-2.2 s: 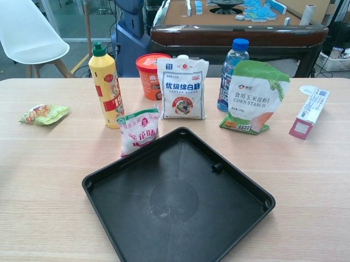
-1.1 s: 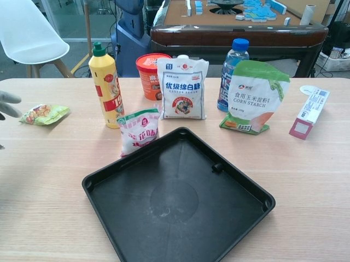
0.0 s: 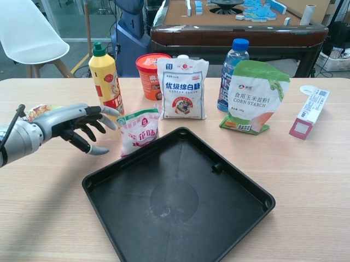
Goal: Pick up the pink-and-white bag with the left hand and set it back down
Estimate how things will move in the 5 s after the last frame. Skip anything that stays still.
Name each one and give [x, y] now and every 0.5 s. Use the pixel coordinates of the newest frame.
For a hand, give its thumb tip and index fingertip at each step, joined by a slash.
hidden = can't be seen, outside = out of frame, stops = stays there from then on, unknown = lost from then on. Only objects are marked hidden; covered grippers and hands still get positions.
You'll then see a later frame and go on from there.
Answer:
pink-and-white bag: [139, 132] [139, 132] [139, 132] [140, 131] [139, 130] [127, 122] [122, 129] [120, 140] [122, 154] [119, 154] [115, 153]
five-fingered robot hand: [108, 151]/[119, 114] [126, 150]/[132, 117] [137, 147]/[139, 117] [144, 147]/[142, 120] [144, 141]/[140, 120] [132, 131]/[129, 113] [123, 137]/[127, 118] [115, 147]/[127, 127] [119, 158]/[132, 133] [115, 155]/[128, 131] [111, 154]/[123, 129]

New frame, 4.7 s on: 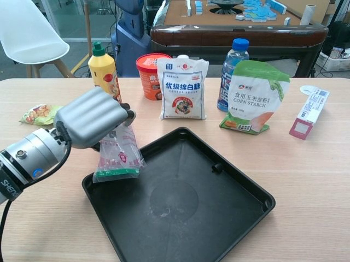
pink-and-white bag: [117, 152] [113, 154] [117, 150] [116, 133] [112, 124] [109, 131] [114, 131] [116, 133] [118, 135] [115, 135] [117, 139]
five-fingered robot hand: [113, 153]/[125, 128] [110, 154]/[122, 130] [113, 153]/[124, 128] [112, 141]/[120, 121] [116, 134]/[117, 111] [114, 140]/[114, 117] [118, 133]/[113, 115] [120, 132]/[115, 115] [120, 130]/[116, 114] [117, 122]/[116, 111] [116, 115]/[119, 105]

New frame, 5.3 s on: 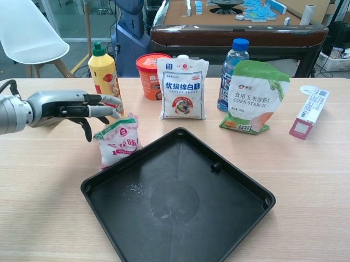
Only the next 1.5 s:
five-fingered robot hand: [115, 110]/[121, 102] [79, 79]/[89, 68] [0, 67]/[7, 57] outside

